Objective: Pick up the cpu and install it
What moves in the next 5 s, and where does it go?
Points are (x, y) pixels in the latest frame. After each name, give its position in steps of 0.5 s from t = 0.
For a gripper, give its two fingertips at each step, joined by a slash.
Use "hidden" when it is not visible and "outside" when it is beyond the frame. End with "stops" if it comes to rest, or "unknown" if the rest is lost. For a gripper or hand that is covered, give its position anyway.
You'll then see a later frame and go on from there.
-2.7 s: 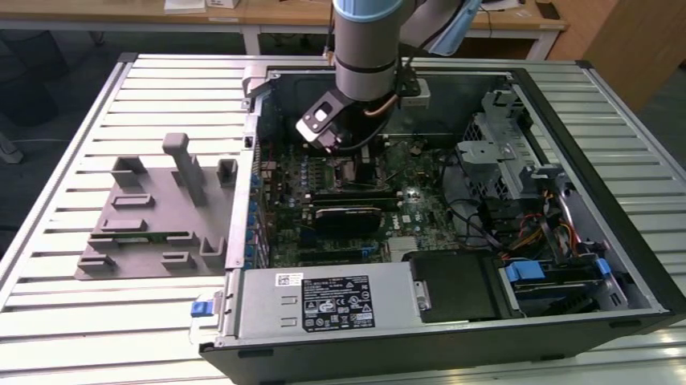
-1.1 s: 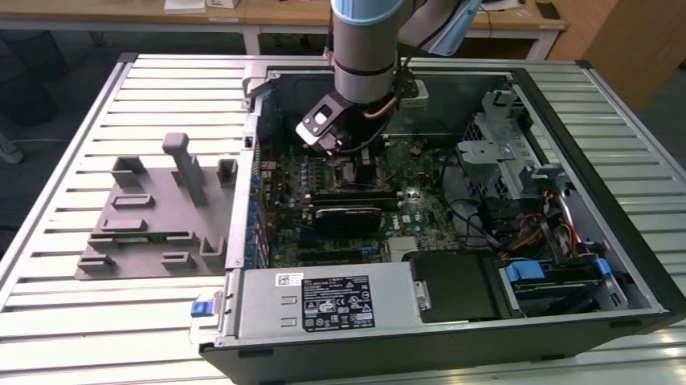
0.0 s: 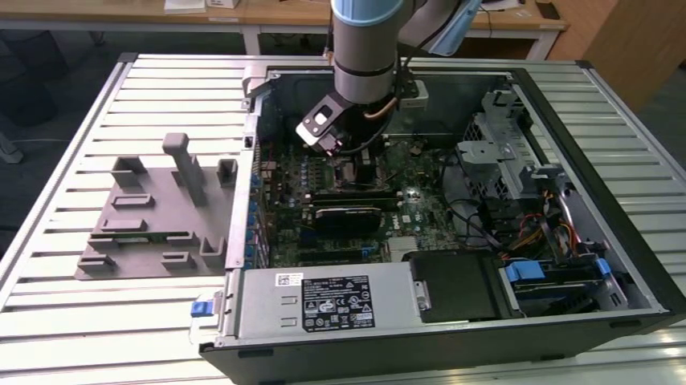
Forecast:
gripper: (358, 190)/(355, 167) (358, 188)/(355, 166) (359, 186)/(355, 164) (359, 186)/(356, 164) (358, 183)/(356, 167) (358, 179)/(356, 171) stops

